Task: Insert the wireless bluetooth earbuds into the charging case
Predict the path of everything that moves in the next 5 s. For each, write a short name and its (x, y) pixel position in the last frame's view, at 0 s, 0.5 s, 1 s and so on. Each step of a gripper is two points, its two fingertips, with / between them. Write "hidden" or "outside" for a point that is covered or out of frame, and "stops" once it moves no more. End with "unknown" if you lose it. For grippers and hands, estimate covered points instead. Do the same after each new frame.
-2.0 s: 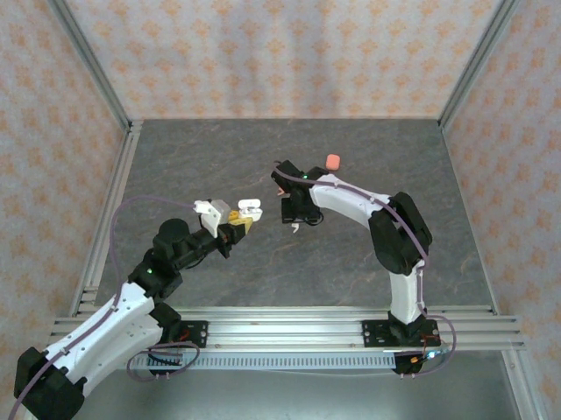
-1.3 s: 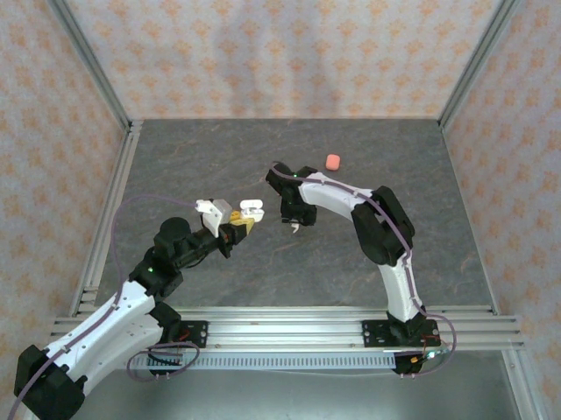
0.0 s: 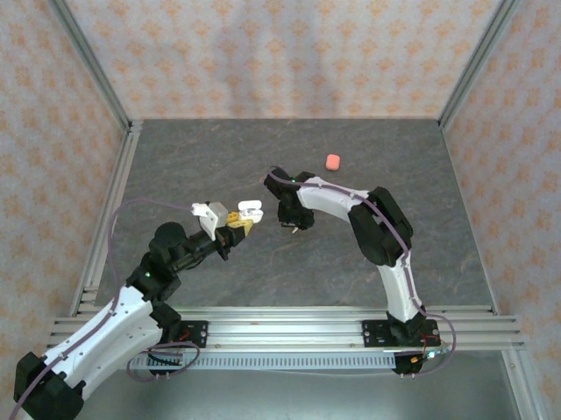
white charging case: (250, 212) (254, 214) (258, 215) (261, 212) (266, 206) (275, 201) (283, 195) (287, 193) stops
robot's left gripper: (246, 217)/(249, 220) (251, 218)/(253, 221) (254, 221)/(256, 224) (258, 218)/(260, 221) (260, 210)/(263, 213) (276, 202)/(279, 205) (282, 200)/(284, 203) stops
robot's right gripper: (292, 225)/(299, 225) (297, 217)/(304, 217) (298, 201)/(304, 201) (299, 186)/(305, 186) (304, 180)/(310, 179) (307, 176)/(312, 175) (303, 174)/(308, 173) (297, 177)/(302, 174) (294, 179)/(299, 177) (295, 181)/(300, 178) (294, 187)/(298, 184)

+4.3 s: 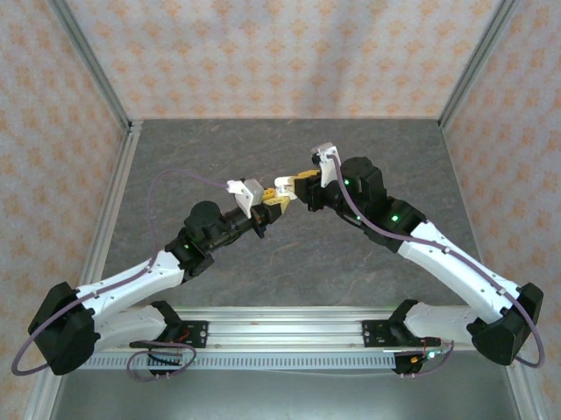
white charging case: (287, 188) (288, 191) (288, 190) (288, 190) (287, 189) (283, 188) (280, 191) (288, 194) (300, 194) (309, 190) (312, 189)
white earbud: hidden hidden hidden hidden hidden hidden (286, 194) (295, 196) (307, 195) (315, 191) hidden
robot's left gripper: (283, 193)/(286, 196) (283, 195)/(286, 198) (284, 196)/(287, 199) (284, 196)/(287, 199) (283, 194)/(286, 197) (279, 192)/(282, 195) (275, 196)/(278, 199) (281, 201)/(283, 204) (298, 199)/(300, 202) (307, 194)/(309, 197) (307, 189)/(309, 192)
robot's right gripper: (294, 179)/(299, 177) (295, 184)/(299, 181) (293, 189)/(297, 186) (290, 190)/(299, 185) (289, 184)/(300, 180) (287, 179)/(298, 176) (286, 177)/(297, 175) (302, 162)/(311, 164) (309, 155)/(312, 161) (300, 155)/(301, 161) (298, 158)/(299, 163)

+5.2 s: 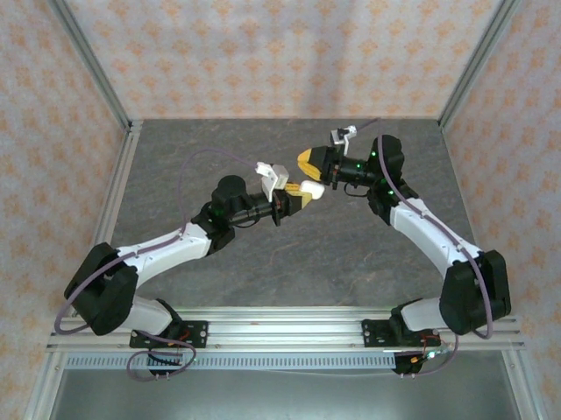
white charging case: (311, 190) (283, 181) (266, 179) (250, 176) (240, 176) (240, 181) stops
pink charging case: hidden hidden hidden (332, 162) (332, 162) (331, 162) (330, 160) (330, 166) (330, 176) (330, 187) (325, 199)
robot's left gripper: (306, 190)/(308, 193) (279, 183)/(281, 186) (239, 182)/(242, 182) (242, 177)/(245, 177) (237, 180)/(241, 180) (230, 181)/(242, 179) (227, 181)/(241, 178) (228, 177)/(242, 174) (229, 178)/(244, 175) (227, 181)/(242, 179) (225, 190)/(240, 188)
robot's right gripper: (299, 159)/(299, 164) (310, 162)/(315, 169) (332, 180)/(347, 185) (334, 166)/(351, 170) (334, 161)/(353, 164) (331, 161)/(351, 166) (328, 159)/(347, 165) (325, 155)/(343, 162) (324, 157)/(340, 164) (328, 178)/(342, 184) (311, 204)/(328, 214)

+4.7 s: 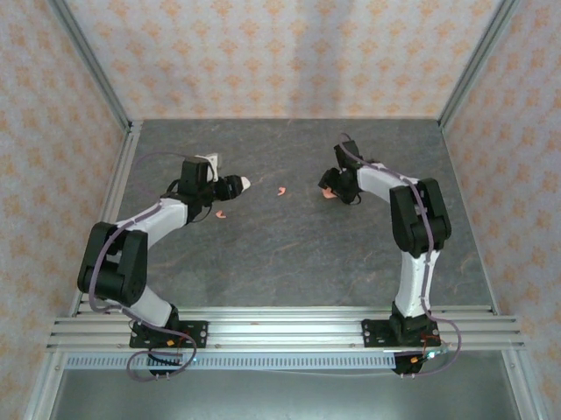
pink charging case: (330, 191) (321, 204) (316, 212) (316, 212) (315, 214) (314, 217) (313, 215) (307, 196) (302, 182) stops
robot's left gripper: (225, 185)/(240, 183) (225, 194)/(240, 192) (230, 204)/(244, 204) (232, 212)/(246, 212) (232, 212)/(246, 212) (233, 212)/(248, 211) (246, 210)/(260, 212) (259, 197)/(272, 203) (284, 191)/(297, 198) (295, 182)/(307, 189) (297, 178)/(307, 183)
robot's right gripper: (324, 188)/(339, 197) (311, 216)/(329, 226) (312, 200)/(336, 203) (310, 210)/(333, 209) (306, 213)/(329, 213) (311, 213)/(326, 213) (306, 212)/(320, 216) (300, 191)/(312, 198) (297, 175)/(307, 184) stops

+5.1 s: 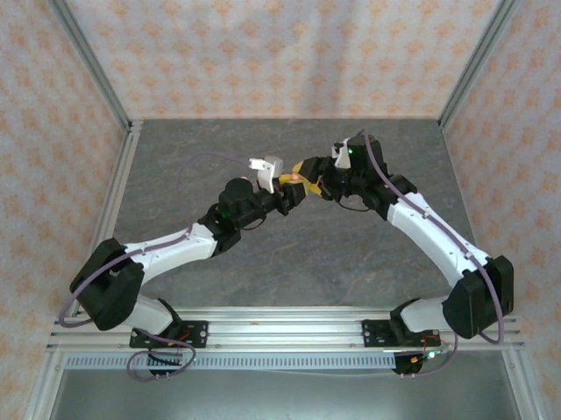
pink charging case: (300, 179) (300, 179) (281, 166) (275, 160) (275, 158) (273, 155) (272, 153) (275, 157) (284, 167) (285, 177) (287, 178)
robot's left gripper: (299, 177)/(307, 181) (303, 177)/(306, 179) (276, 164)/(279, 165) (277, 162)/(278, 163) (276, 159)/(277, 159) (273, 156)/(275, 156) (274, 155)/(275, 155) (261, 165)/(272, 164) (253, 175)/(271, 189) (272, 180)/(283, 193) (280, 179)/(286, 186)
robot's right gripper: (298, 173)/(306, 182) (300, 169)/(311, 180) (312, 151)/(317, 160) (297, 143)/(297, 151) (285, 153)/(287, 158) (281, 152)/(283, 158) (278, 150)/(279, 155) (279, 156)/(281, 157) (291, 162)/(293, 161) (291, 176)/(293, 174) (292, 177)/(294, 175)

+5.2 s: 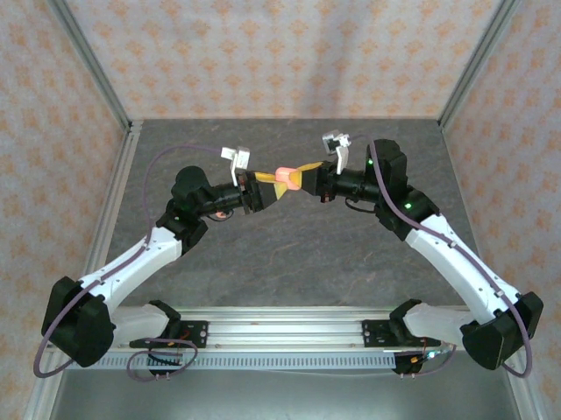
pink charging case: (288, 178) (288, 179) (284, 180) (268, 183) (250, 186) (231, 189) (212, 196) (206, 200) stops
robot's left gripper: (281, 179)/(286, 185) (282, 179)/(286, 184) (281, 182)/(282, 184) (272, 191)/(274, 194) (264, 195)/(266, 197) (225, 197)/(228, 200) (205, 206)/(208, 208) (204, 212)/(207, 214) stops
robot's right gripper: (294, 174)/(296, 173) (294, 175)/(296, 174) (292, 175)/(295, 173) (287, 176)/(294, 173) (296, 171)/(305, 170) (293, 181)/(305, 183) (238, 190)/(249, 189) (219, 207)/(231, 204) (219, 213)/(232, 209) (219, 214)/(230, 210) (211, 206)/(223, 203)

